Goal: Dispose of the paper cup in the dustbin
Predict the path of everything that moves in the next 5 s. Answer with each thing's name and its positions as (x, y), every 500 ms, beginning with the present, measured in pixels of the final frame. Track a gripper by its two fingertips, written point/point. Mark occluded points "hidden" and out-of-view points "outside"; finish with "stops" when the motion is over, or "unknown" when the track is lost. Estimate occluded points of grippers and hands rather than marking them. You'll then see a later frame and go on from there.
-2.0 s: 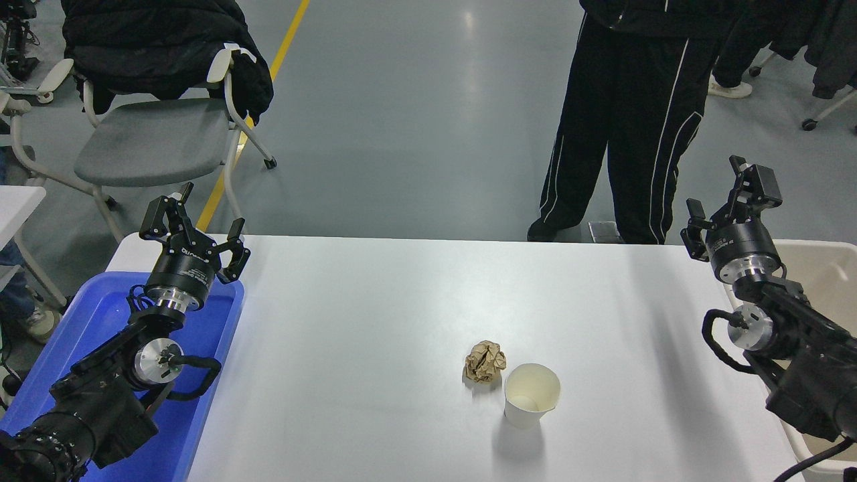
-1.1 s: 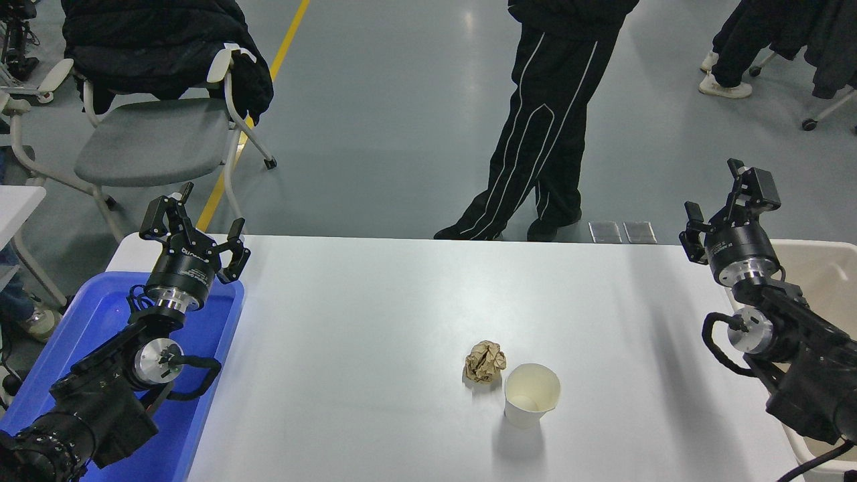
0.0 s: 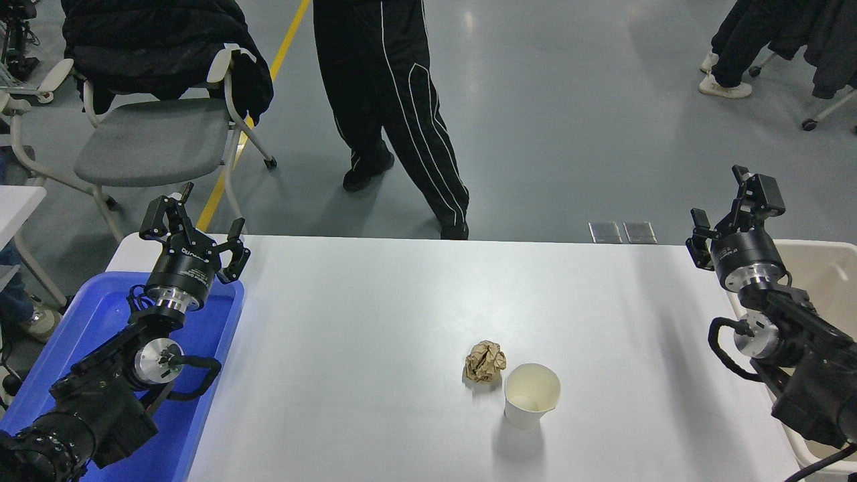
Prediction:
white paper cup: (532, 394) (532, 394) (532, 394) (532, 394) (532, 394) (532, 394) (532, 394) (525, 388) (522, 379) (515, 363) (488, 299)
robot's right gripper: (740, 163)/(700, 202) (723, 147)/(692, 190) (615, 152)/(626, 189) (529, 267)/(566, 266) (506, 353)/(541, 330) (515, 380)/(548, 355) (523, 388)/(536, 377) (532, 385)/(532, 385) (530, 379)/(530, 379) (525, 360)/(525, 360) (495, 301)/(495, 301)

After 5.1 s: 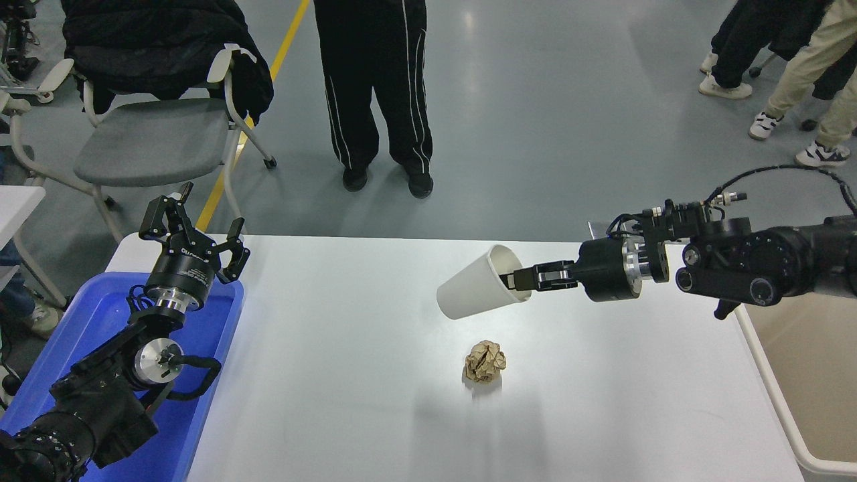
white paper cup: (482, 284) (523, 194) (625, 151) (740, 175) (850, 225) (854, 291) (826, 326) (793, 336) hidden hidden hidden
robot's right gripper: (490, 281)/(490, 281) (517, 193)/(517, 193) (640, 155)/(640, 155) (753, 170)/(753, 170) outside outside (845, 332)/(845, 332) (811, 303)/(830, 355) (825, 194)/(834, 247) (839, 25)/(801, 91) (806, 8)/(750, 67)

